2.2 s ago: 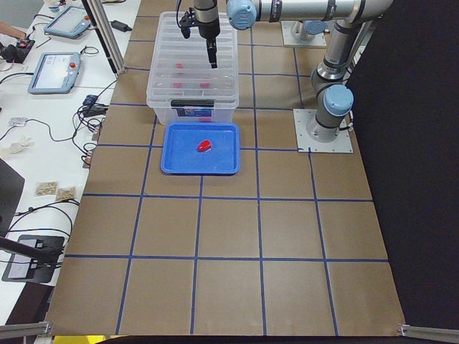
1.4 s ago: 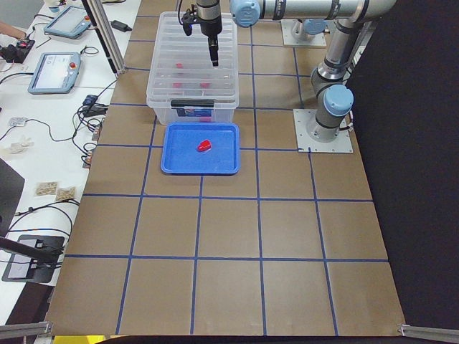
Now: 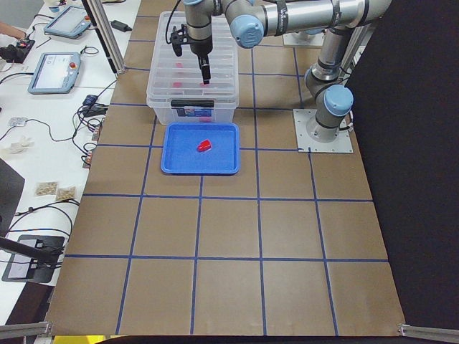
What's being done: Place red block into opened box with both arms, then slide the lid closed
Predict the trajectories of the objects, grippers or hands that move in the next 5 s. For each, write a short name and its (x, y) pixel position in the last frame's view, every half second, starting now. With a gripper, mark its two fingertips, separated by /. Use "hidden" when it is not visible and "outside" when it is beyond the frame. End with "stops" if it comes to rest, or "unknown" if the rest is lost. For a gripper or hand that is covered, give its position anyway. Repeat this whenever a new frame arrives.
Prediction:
red block: (204, 146) (204, 146) (204, 146) (204, 146) (204, 146) (204, 146) (204, 145) (202, 143) (198, 123) (194, 99) (192, 82)
clear ribbed plastic lid: (194, 55) (195, 43) (196, 31) (196, 25) stops
black robot gripper: (207, 84)/(207, 77) (205, 110)/(205, 103) (203, 136)/(203, 130) (203, 150)/(202, 143) (203, 150)/(203, 144) (204, 151)/(204, 145) (203, 151)/(203, 145) (200, 149)/(201, 142) (196, 129)/(197, 123) (192, 105)/(192, 99) (190, 88)/(190, 82)

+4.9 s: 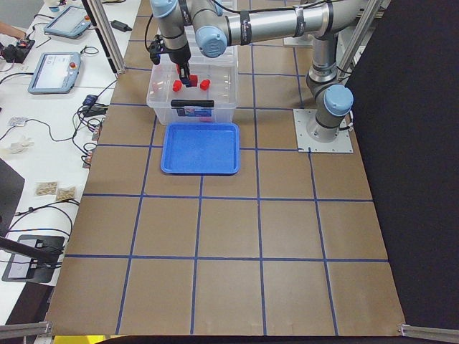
red block: (191, 81) (195, 85) (198, 91) (199, 97) hidden hidden hidden hidden hidden hidden hidden
black robot gripper: (189, 87)/(189, 81) (192, 90)/(192, 85) (195, 95)/(195, 89) (197, 101)/(197, 95) (198, 104)/(198, 98) (198, 106)/(198, 100) (199, 108)/(199, 102) (196, 96)/(196, 90) (193, 82)/(193, 76) (196, 72)/(196, 66) (209, 66)/(208, 60)

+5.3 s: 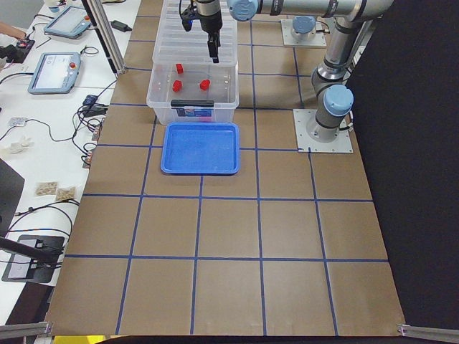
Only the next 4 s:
clear ribbed plastic lid: (196, 23) (196, 23) (196, 30) (196, 37) (195, 46) (195, 53) stops

